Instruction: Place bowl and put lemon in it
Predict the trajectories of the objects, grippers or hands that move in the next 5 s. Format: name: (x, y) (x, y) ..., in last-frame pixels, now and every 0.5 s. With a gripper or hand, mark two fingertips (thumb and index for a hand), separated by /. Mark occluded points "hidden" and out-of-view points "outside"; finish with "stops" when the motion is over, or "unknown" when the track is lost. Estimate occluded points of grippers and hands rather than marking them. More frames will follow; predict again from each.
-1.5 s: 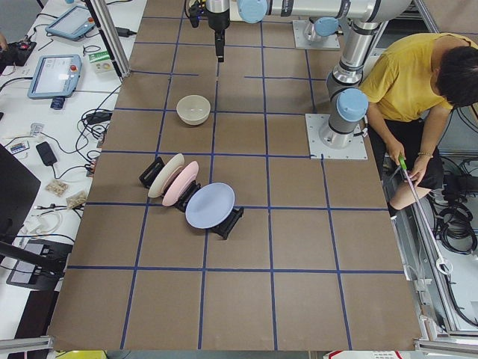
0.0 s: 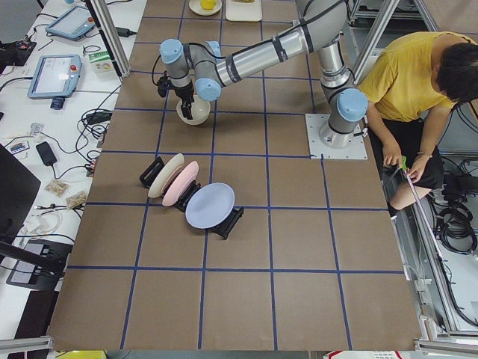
cream bowl: (193, 110) (193, 110) (193, 110) (193, 109) (195, 102) (200, 83) (209, 67) (210, 69) stops
yellow lemon: (208, 4) (208, 4) (208, 4) (208, 4) (208, 4) (208, 4) (207, 3) (206, 3) (206, 2) (206, 16) (206, 38)
left gripper: outside outside outside outside outside (207, 7)/(207, 2) (207, 8)/(207, 3) (206, 7)/(206, 2) (205, 6)/(205, 1) (205, 21)/(205, 16) (206, 43)/(206, 37)
right gripper: (190, 120)/(186, 115) (191, 127)/(187, 122) (192, 128)/(188, 124) (193, 125)/(189, 123) (195, 116)/(191, 114) (202, 97)/(198, 95) (210, 80)/(207, 78) (211, 80)/(208, 77) (212, 80)/(210, 77) (215, 75)/(213, 72) (218, 69)/(217, 65)
hand on the left: (400, 161)/(395, 166) (402, 159)/(396, 165) (403, 157)/(398, 165) stops

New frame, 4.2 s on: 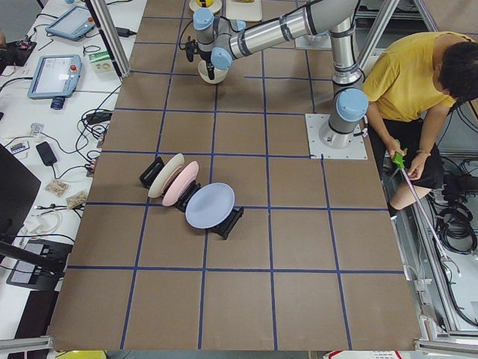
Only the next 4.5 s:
yellow lemon: (205, 2) (206, 23) (207, 44) (208, 58) (210, 63) (212, 67) (213, 70) stops
reacher pole with green handle: (425, 213) (426, 213) (426, 213) (426, 212) (426, 212) (433, 209) (450, 202) (455, 202) (459, 203) (462, 203)
left gripper: (205, 6)/(205, 1) (205, 28)/(206, 22) (206, 50)/(206, 44) (207, 63)/(208, 57) (210, 69)/(210, 63) (211, 72)/(211, 65) (211, 74)/(211, 67) outside outside outside
right gripper: (212, 80)/(210, 76) (216, 73)/(214, 69) (219, 67)/(218, 62) (222, 64)/(221, 60) stops
hand on the left: (403, 153)/(398, 159) (403, 154)/(399, 160) (403, 155)/(399, 161) (403, 156)/(399, 162) (403, 156)/(399, 162) (404, 155)/(399, 161) (405, 155)/(401, 161) (411, 155)/(406, 162) (416, 155)/(411, 163) (420, 156)/(415, 164)
hand on the right: (409, 173)/(409, 179) (407, 172)/(408, 178) (406, 171)/(408, 178) (405, 170)/(408, 178) (404, 170)/(407, 177) (406, 168)/(409, 176) (413, 165)/(417, 172) (418, 168)/(422, 175) (424, 171)/(427, 178) (427, 173)/(430, 179)

